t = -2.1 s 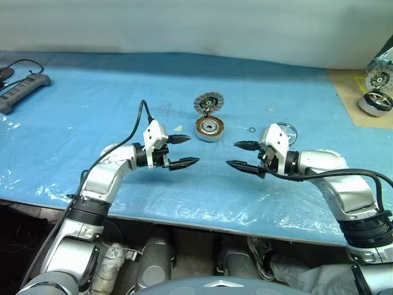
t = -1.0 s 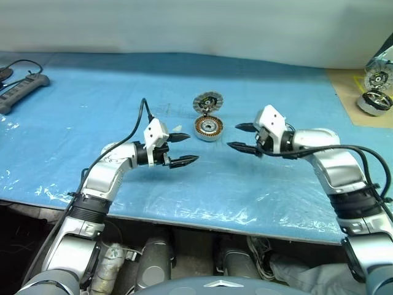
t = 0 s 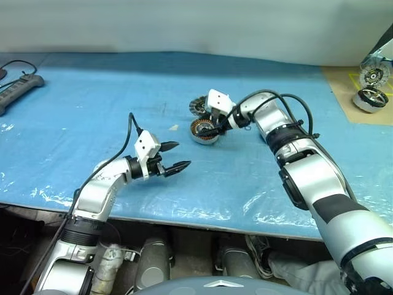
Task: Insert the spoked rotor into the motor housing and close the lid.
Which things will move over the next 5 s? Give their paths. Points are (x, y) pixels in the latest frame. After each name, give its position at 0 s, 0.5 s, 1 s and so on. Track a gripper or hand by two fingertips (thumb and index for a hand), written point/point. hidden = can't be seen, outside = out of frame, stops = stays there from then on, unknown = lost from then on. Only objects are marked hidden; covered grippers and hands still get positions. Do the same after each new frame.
motor housing with copper coils: (204, 132) (204, 132) (204, 132) (206, 132) (209, 143) (208, 157) (208, 159) stops
round motor lid: (204, 105) (204, 105) (204, 105) (206, 106) (214, 119) (214, 131) (209, 132) stops
small metal washer: (248, 128) hidden hidden hidden hidden (247, 129) (248, 129) (249, 129) (250, 130) (235, 132) (233, 135)
left gripper: (179, 143)/(191, 162) (183, 148)/(195, 168) (185, 151)/(196, 170) (187, 151)/(198, 172) (194, 152)/(204, 174) (197, 152)/(206, 174) (196, 154)/(206, 176) (196, 152)/(205, 173) (196, 149)/(204, 171) (198, 150)/(206, 173) (198, 151)/(206, 174)
right gripper: (201, 117)/(196, 134) (202, 121)/(199, 136) (208, 132)/(204, 146) (209, 134)/(207, 144) (215, 145)/(212, 156) (214, 157)/(210, 172) (219, 150)/(211, 170) (240, 138)/(229, 150) (262, 125)/(247, 130) (253, 127)/(236, 133) (247, 132)/(232, 136)
human hand on the left: outside outside outside outside outside outside outside outside (280, 108)/(274, 108) (238, 133)/(233, 130) outside

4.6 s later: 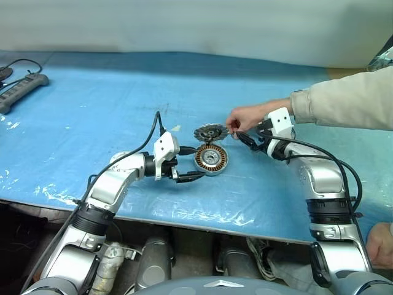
small metal washer: (233, 135) (233, 135) (233, 135) (234, 137) (228, 143) (212, 154) (209, 155) stops
left gripper: (198, 150)/(206, 173) (198, 151)/(206, 174) (198, 151)/(206, 174) (199, 150)/(206, 174) (198, 151)/(205, 174) (195, 154)/(203, 175) (188, 156)/(199, 174) (180, 157)/(193, 173) (177, 161)/(190, 176) (180, 164)/(191, 182) (179, 163)/(190, 180)
right gripper: (252, 128)/(236, 132) (246, 132)/(231, 137) (239, 135)/(228, 139) (235, 137)/(229, 139) (229, 142)/(226, 145) (214, 151)/(211, 155) (209, 153)/(207, 157) stops

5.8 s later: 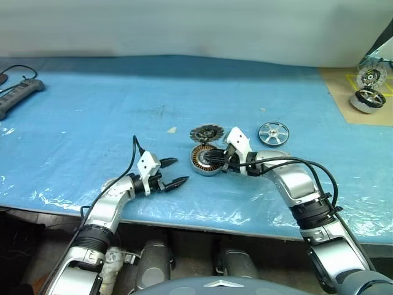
left gripper: (178, 160)/(189, 177) (178, 160)/(189, 178) (179, 160)/(189, 178) (178, 161)/(189, 178) (181, 158)/(192, 174) (184, 161)/(196, 178) (178, 165)/(189, 182) (182, 155)/(193, 172) (181, 160)/(193, 176) (183, 160)/(195, 177) (186, 162)/(199, 179)
right gripper: (206, 154)/(204, 157) (206, 154)/(204, 158) (206, 154)/(204, 159) (206, 152)/(201, 163) (206, 152)/(203, 158) (205, 153)/(203, 158) (205, 158)/(203, 161) (227, 145)/(225, 147) (273, 135)/(266, 143) (271, 134)/(265, 141) (266, 137)/(262, 142)

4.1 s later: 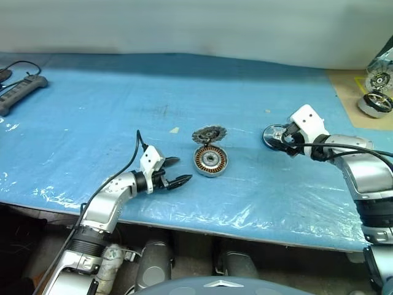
motor housing with copper coils: (210, 161) (210, 161) (211, 160) (212, 158) (216, 149) stops
round motor lid: (209, 135) (209, 134) (210, 134) (211, 131) (215, 123) (217, 123) (216, 121) (218, 120) stops
spoked rotor: (278, 137) (272, 138) (266, 139) (251, 141) (229, 148) (224, 139) (220, 142) (217, 145) stops
small metal washer: (210, 158) (210, 157) (211, 157) (212, 154) (216, 146) (217, 146) hidden hidden hidden hidden hidden
left gripper: (180, 159)/(192, 176) (183, 161)/(196, 177) (187, 162)/(199, 179) (195, 157)/(206, 174) (195, 152)/(207, 168) (193, 151)/(205, 167) (193, 152)/(205, 168) (193, 152)/(205, 168) stops
right gripper: (274, 132)/(268, 141) (270, 134)/(265, 141) (265, 137)/(262, 142) (252, 141)/(249, 144) (232, 145)/(229, 150) (229, 137)/(225, 142) (229, 140)/(221, 149) (228, 142)/(216, 152) (224, 141)/(215, 149) (219, 139)/(214, 146) (216, 140)/(213, 144)

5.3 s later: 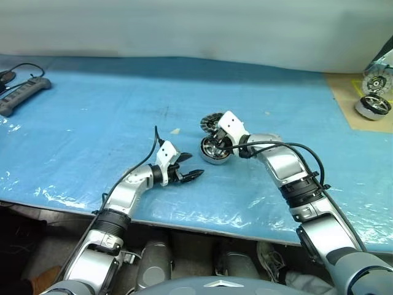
motor housing with copper coils: (216, 149) (217, 149) (217, 150) (217, 150) (221, 150) (222, 150) (223, 150) (223, 150) (221, 150) (219, 149) (218, 149)
round motor lid: (217, 122) (219, 122) (219, 122) (219, 122) (224, 122) (226, 123) (226, 139) (225, 146) (223, 146) (221, 145) (219, 144)
spoked rotor: (216, 146) (217, 146) (217, 147) (217, 147) (221, 147) (222, 147) (223, 147) hidden hidden hidden hidden
left gripper: (193, 155)/(204, 170) (193, 154)/(205, 170) (190, 149)/(202, 164) (177, 136)/(190, 147) (197, 107)/(203, 110) (227, 102)/(230, 105) (233, 133)/(236, 137) (226, 153)/(228, 156) (205, 161)/(207, 164) (189, 167)/(191, 169) (187, 168)/(189, 170)
right gripper: (212, 138)/(209, 141) (214, 138)/(211, 142) (218, 145)/(215, 148) (221, 146)/(219, 149) (232, 154)/(229, 156) (236, 160)/(234, 161) (242, 161)/(239, 162) (245, 153)/(243, 155) (239, 141)/(231, 148) (231, 133)/(217, 147) (225, 135)/(210, 150)

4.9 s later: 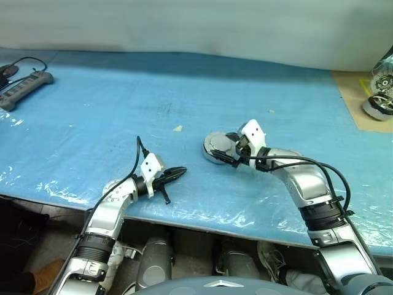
motor housing with copper coils: (219, 149) (216, 148) (216, 150) (216, 160) (213, 166) (213, 165) (215, 164) (216, 162) (217, 159) stops
round motor lid: (220, 144) (217, 144) (216, 147) (216, 156) (213, 162) (213, 161) (215, 160) (216, 158) (216, 155) stops
left gripper: (185, 168)/(187, 170) (192, 168)/(194, 170) (193, 166)/(195, 169) (194, 163)/(196, 165) (201, 155)/(202, 158) (204, 158)/(206, 160) (204, 156)/(206, 158) (204, 147)/(206, 150) (203, 146)/(205, 148) (203, 146)/(204, 149) (202, 135)/(204, 138)
right gripper: (225, 135)/(211, 151) (222, 135)/(209, 147) (221, 138)/(209, 151) (220, 146)/(209, 161) (217, 152)/(207, 168) (216, 150)/(207, 166) (220, 149)/(209, 166) (224, 148)/(211, 167) (240, 142)/(225, 152) (241, 155)/(237, 158) (235, 160)/(232, 161)

